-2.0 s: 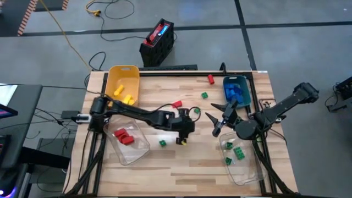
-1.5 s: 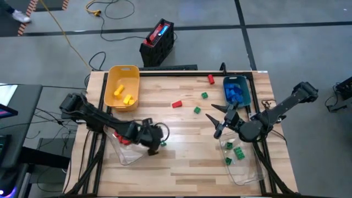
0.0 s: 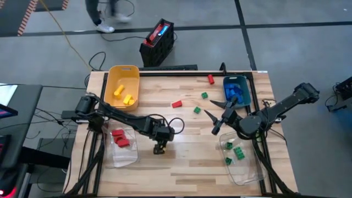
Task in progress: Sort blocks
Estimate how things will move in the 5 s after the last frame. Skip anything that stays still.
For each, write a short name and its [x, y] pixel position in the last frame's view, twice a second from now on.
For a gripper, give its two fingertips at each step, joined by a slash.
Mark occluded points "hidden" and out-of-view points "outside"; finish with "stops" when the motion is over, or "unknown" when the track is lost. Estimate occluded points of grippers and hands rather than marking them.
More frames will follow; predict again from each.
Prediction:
robot's left gripper: [165, 135]/[164, 146] [162, 140]/[163, 150] [164, 138]/[164, 144] [172, 136]/[171, 141] [183, 140]/[182, 144] [184, 140]/[183, 145] [184, 141]/[183, 146] [182, 137]/[180, 147] [178, 136]/[176, 146] [177, 133]/[177, 143] [182, 131]/[181, 142]
robot's right gripper: [205, 110]/[211, 101] [205, 110]/[211, 101] [205, 111]/[211, 101] [203, 133]/[205, 123] [188, 142]/[187, 137] [185, 146]/[183, 140] [181, 144]/[179, 140] [189, 145]/[188, 142] [225, 150]/[225, 146] [233, 157]/[234, 153] [235, 160]/[239, 152]

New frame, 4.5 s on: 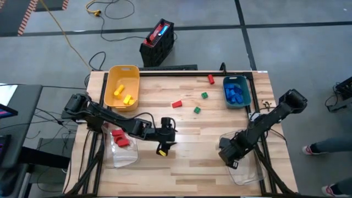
red rectangular block: [177, 104] [177, 104] [177, 104] [177, 104] [177, 104] [176, 104] [176, 105] [176, 106] [174, 110] [167, 121] [164, 125]
robot's left gripper: [177, 133]/[177, 143] [182, 131]/[181, 142] [175, 129]/[175, 139] [155, 113]/[157, 122] [147, 109]/[150, 118] [147, 107]/[150, 116] [147, 105]/[150, 113] [147, 105]/[150, 114] [150, 109]/[152, 118] [158, 117]/[159, 124] [161, 123]/[161, 131]
robot's right gripper: [233, 157]/[234, 153] [235, 160]/[239, 152] [219, 140]/[223, 131] [187, 113]/[190, 103] [180, 105]/[181, 96] [179, 109]/[178, 102] [180, 109]/[179, 102] [180, 109]/[179, 104] [177, 113]/[177, 110] [170, 125]/[170, 122] [168, 129]/[168, 126]

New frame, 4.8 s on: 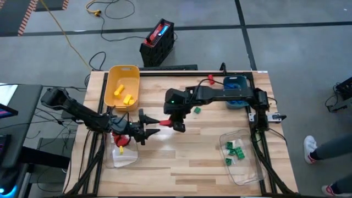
red rectangular block: [166, 123] [163, 126] [162, 128] [153, 130] [139, 135] hidden hidden hidden hidden hidden hidden
robot's left gripper: [160, 122]/[160, 130] [162, 124]/[162, 129] [162, 128]/[162, 128] [154, 128]/[154, 128] [125, 137]/[125, 137] [116, 139]/[117, 142] [119, 131]/[121, 136] [124, 124]/[126, 132] [126, 122]/[129, 130] [126, 122]/[129, 131] [134, 123]/[136, 132]
robot's right gripper: [169, 127]/[169, 124] [167, 131]/[167, 127] [166, 132]/[166, 127] [183, 129]/[183, 120] [190, 126]/[191, 117] [195, 109]/[196, 100] [196, 113]/[197, 104] [197, 114]/[197, 105] [197, 115]/[197, 107] [198, 114]/[198, 109] [199, 117]/[199, 112]

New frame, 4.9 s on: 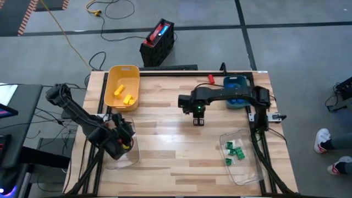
robot's left gripper: [132, 123]/[135, 132] [143, 120]/[144, 129] [145, 120]/[147, 129] [145, 123]/[146, 133] [145, 124]/[146, 133] [145, 124]/[146, 133] [145, 122]/[146, 131] [148, 104]/[151, 113] [166, 107]/[166, 116] stops
robot's right gripper: [198, 116]/[198, 112] [208, 132]/[209, 127] [224, 152]/[225, 147] [229, 158]/[230, 153] [230, 156]/[234, 148] [223, 133]/[228, 125] [206, 89]/[213, 83] [202, 77]/[208, 74] [204, 78]/[211, 75] [205, 77]/[212, 74] [198, 79]/[205, 77]

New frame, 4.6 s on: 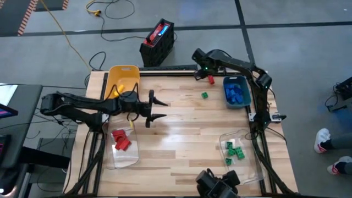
red cylinder block: [211, 79] [211, 79] [211, 79] [211, 79] [209, 81] [208, 82] [206, 83] [204, 85] [190, 95] [172, 107] [164, 115]
robot's left gripper: [168, 106]/[167, 115] [168, 106]/[166, 116] [166, 109]/[164, 118] [163, 109]/[161, 118] [163, 109]/[161, 118] [163, 109]/[161, 118] [163, 109]/[160, 118] [164, 113]/[162, 122] [163, 109]/[162, 118] [164, 110]/[164, 120] [164, 110]/[164, 120]
robot's right gripper: [204, 76]/[211, 73] [194, 79]/[200, 76] [203, 76]/[209, 73] [208, 80]/[214, 77] [204, 85]/[209, 83] [201, 81]/[206, 79] [203, 86]/[208, 84] [203, 90]/[205, 88] [183, 100]/[185, 96] [172, 110]/[173, 106] [166, 119]/[167, 114]

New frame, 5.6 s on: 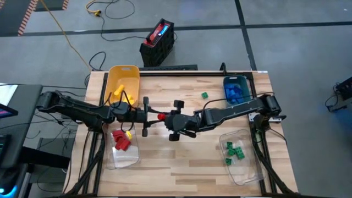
red cylinder block: [162, 117] [156, 117] [127, 136] hidden hidden hidden hidden hidden hidden hidden hidden
robot's left gripper: [164, 114]/[164, 119] [157, 114]/[157, 119] [132, 135]/[132, 139] [121, 136]/[122, 142] [130, 133]/[131, 141] [142, 122]/[143, 131] stops
robot's right gripper: [163, 120]/[164, 116] [179, 122]/[182, 111] [184, 119]/[188, 108] [185, 116]/[188, 105] [188, 110]/[192, 99] [195, 95]/[201, 86] [199, 92]/[207, 87] [201, 98]/[209, 92] [203, 98]/[209, 94] [206, 101]/[208, 99] [216, 132]/[218, 129]

